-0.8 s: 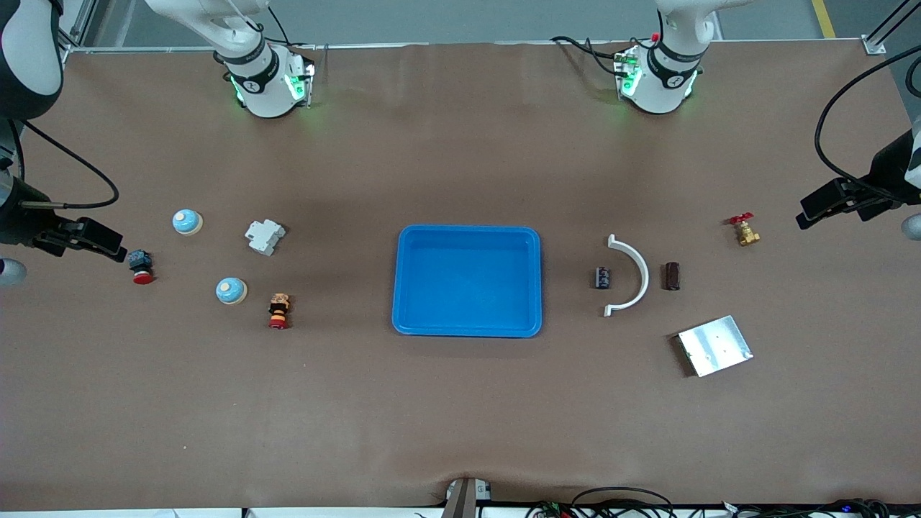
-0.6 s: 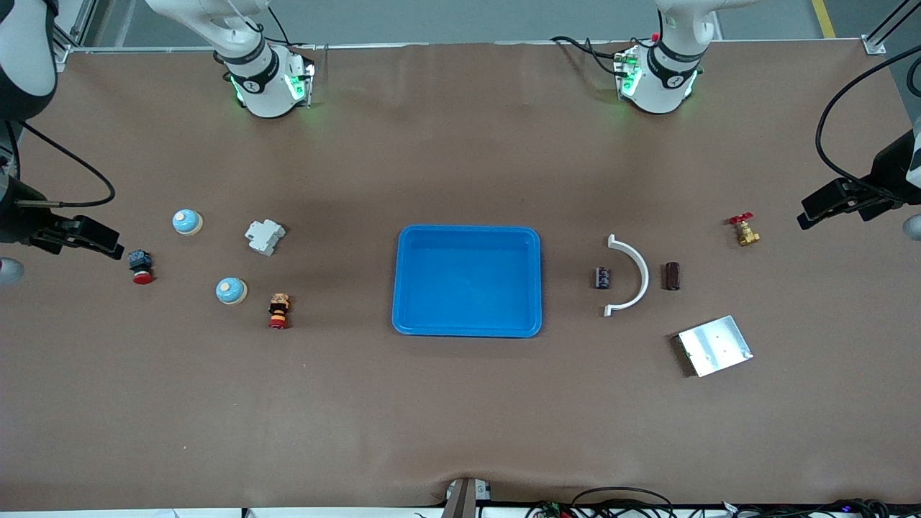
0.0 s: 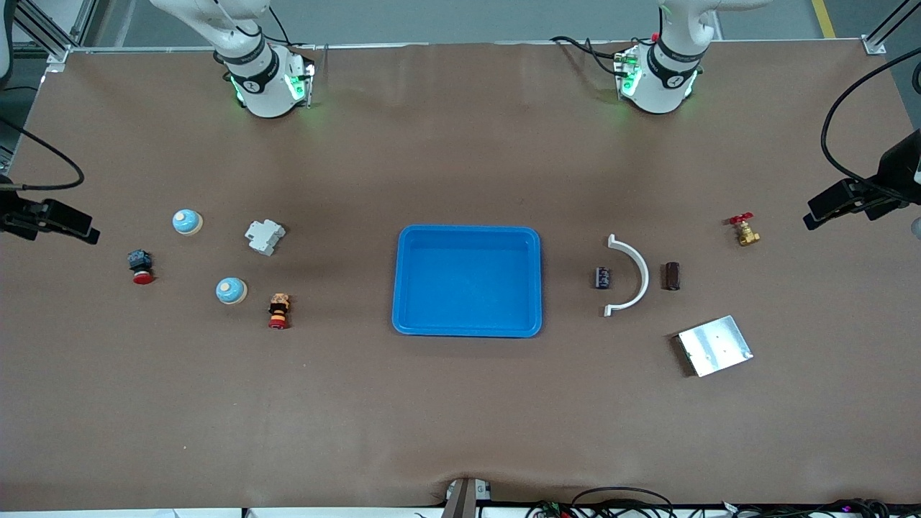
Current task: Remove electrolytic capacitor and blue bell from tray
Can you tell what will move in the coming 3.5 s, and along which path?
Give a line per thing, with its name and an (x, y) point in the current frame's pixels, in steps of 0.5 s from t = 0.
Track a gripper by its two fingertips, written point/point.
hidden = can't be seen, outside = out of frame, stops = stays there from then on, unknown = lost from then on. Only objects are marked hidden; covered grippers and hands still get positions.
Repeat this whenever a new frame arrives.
robot's left gripper: (806, 227)/(861, 218) (807, 227)/(863, 217) (814, 227)/(869, 217) (812, 227)/(867, 217) (806, 223)/(863, 215) (790, 209)/(846, 204) stops
robot's right gripper: (39, 235)/(96, 239) (43, 223)/(99, 226) (43, 211)/(100, 214) stops

